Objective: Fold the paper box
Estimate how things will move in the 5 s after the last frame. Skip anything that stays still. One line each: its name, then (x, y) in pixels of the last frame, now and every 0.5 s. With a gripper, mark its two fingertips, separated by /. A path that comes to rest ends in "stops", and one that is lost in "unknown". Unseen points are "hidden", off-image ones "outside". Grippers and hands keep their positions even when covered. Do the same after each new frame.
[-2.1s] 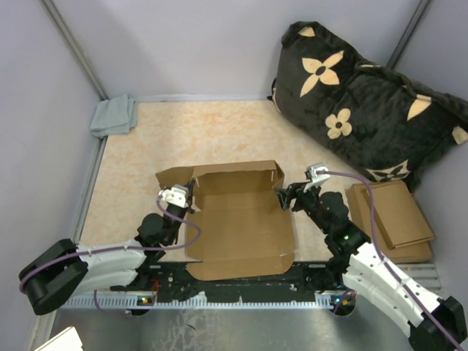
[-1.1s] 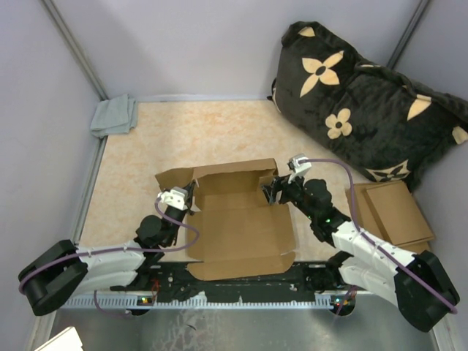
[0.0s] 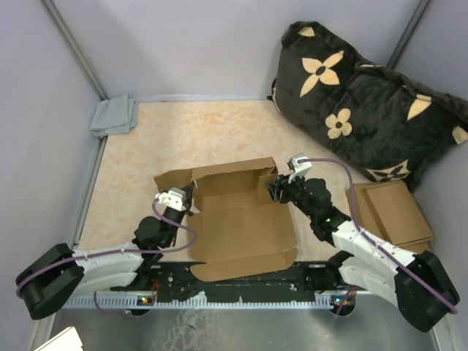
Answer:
brown cardboard box: (235, 217) (233, 220) (232, 222) (231, 222) (231, 222) (231, 222) (232, 222) (232, 221) (235, 221) (242, 223) (245, 223)
robot's left gripper: (194, 182)/(194, 182) (194, 183)/(194, 183) (195, 183)/(195, 183) (195, 183)/(195, 183) (195, 183)/(195, 183) (195, 183)/(195, 183) (194, 183)/(197, 184) (195, 181)/(200, 184) (210, 147)/(216, 149) (204, 177)/(210, 178) (201, 183)/(212, 187)
robot's right gripper: (267, 182)/(276, 178) (262, 185)/(277, 177) (268, 178)/(283, 171) (270, 169)/(282, 163) (269, 175)/(278, 170) (272, 176)/(276, 174) (276, 174)/(277, 174) (277, 173)/(277, 173) (280, 174)/(281, 174) (281, 170)/(281, 170) (282, 166)/(282, 166)

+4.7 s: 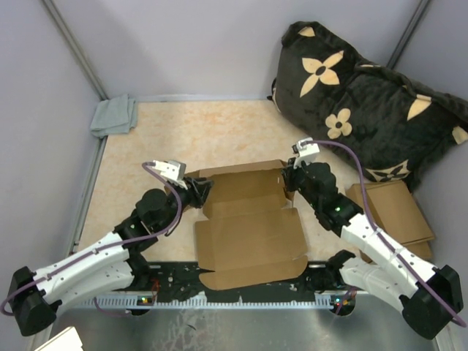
robot's left gripper: (206, 178)/(212, 181) (199, 183)/(210, 187) (216, 163)/(225, 168) (227, 164)/(235, 167) (227, 165)/(235, 168) (227, 165)/(235, 168) (228, 165)/(235, 168) (228, 166)/(236, 169) stops
robot's right gripper: (282, 168)/(282, 168) (282, 166)/(282, 166) (281, 167)/(281, 167) (279, 167)/(279, 167) (273, 169)/(289, 164) (311, 158)/(323, 160) (293, 175)/(304, 175) (281, 179)/(294, 176) (272, 181)/(285, 177) (268, 183)/(284, 177) (272, 179)/(280, 176)

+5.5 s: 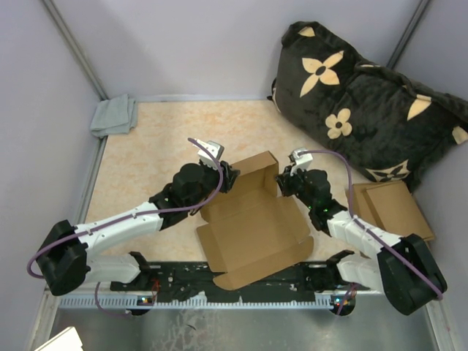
brown cardboard box: (248, 222) (246, 223) (245, 224) (245, 224) (247, 223) (248, 219) (251, 213) (253, 211) (254, 213) stops
robot's left gripper: (232, 167)/(239, 170) (231, 165)/(238, 168) (232, 165)/(238, 167) (233, 165)/(239, 167) (232, 165)/(238, 167) (215, 157)/(229, 161) (144, 141)/(164, 134) (167, 172)/(182, 167) (182, 168)/(193, 168) (193, 180)/(201, 183) (195, 185)/(204, 187)
robot's right gripper: (276, 175)/(276, 175) (278, 182)/(278, 182) (279, 184)/(281, 184) (274, 186)/(277, 185) (278, 182)/(278, 182) (283, 183)/(283, 183) (298, 185)/(298, 185) (297, 185)/(297, 185) (295, 185)/(295, 185) stops

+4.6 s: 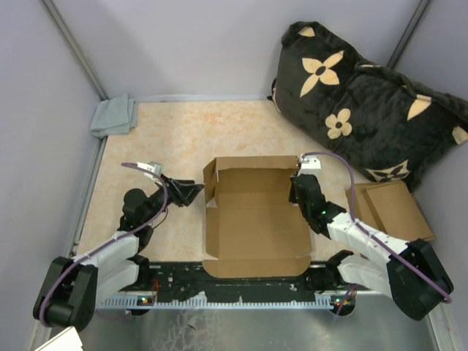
brown cardboard box: (257, 216) (255, 214) (254, 213) (253, 204) (251, 197) (249, 191) (248, 186) (247, 186) (245, 191) (242, 198) (241, 204)
robot's left gripper: (194, 181)/(203, 185) (193, 181)/(203, 183) (192, 174)/(203, 177) (189, 167)/(202, 169) (192, 165)/(204, 166) (186, 151)/(201, 150) (184, 156)/(199, 154) (187, 152)/(201, 151) (194, 155)/(207, 155) (196, 156)/(208, 156) (203, 169)/(207, 169)
robot's right gripper: (294, 185)/(294, 185) (292, 183)/(292, 183) (288, 179)/(289, 179) (289, 171)/(289, 171) (285, 164)/(285, 164) (280, 156)/(280, 156) (279, 152)/(279, 152) (278, 152)/(278, 152) (277, 155)/(277, 155) (273, 164)/(273, 164) (276, 168)/(276, 168)

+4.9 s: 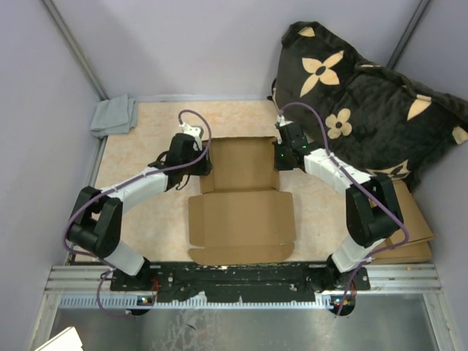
brown cardboard box: (241, 203) (239, 207) (240, 210) (240, 208) (241, 203) (241, 203) (226, 208) (211, 212) (211, 212) (211, 212) (202, 209)
robot's left gripper: (201, 165)/(211, 166) (203, 168)/(203, 168) (198, 169)/(206, 170) (193, 165)/(204, 166) (174, 165)/(185, 165) (168, 177)/(179, 177) (167, 181)/(178, 181) stops
robot's right gripper: (276, 167)/(276, 167) (277, 172)/(277, 172) (275, 174)/(275, 174) (270, 171)/(277, 171) (276, 163)/(283, 163) (272, 167)/(278, 167) (270, 178)/(272, 179) (244, 168)/(266, 168) (238, 157)/(255, 147) (236, 160)/(250, 153) (270, 181)/(278, 182)

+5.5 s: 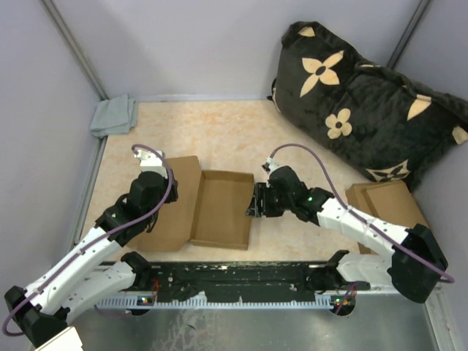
brown cardboard box: (192, 206) (193, 207) (193, 206) (207, 197) (226, 188) (226, 191) stops
robot's left gripper: (165, 181)/(175, 181) (165, 181)/(174, 181) (165, 181)/(175, 181) (174, 180)/(187, 179) (165, 167)/(180, 161) (167, 176)/(181, 170) (169, 181)/(180, 177) (178, 171)/(185, 168) (183, 167)/(189, 164) (190, 168)/(194, 166) (186, 168)/(186, 168)
robot's right gripper: (247, 212)/(258, 211) (230, 167)/(244, 158) (225, 179)/(235, 170) (244, 179)/(245, 179) (265, 204)/(271, 204) (261, 209)/(269, 209) (259, 208)/(269, 209) (258, 208)/(267, 208) (259, 210)/(267, 210) (256, 205)/(264, 205) (256, 190)/(270, 190)

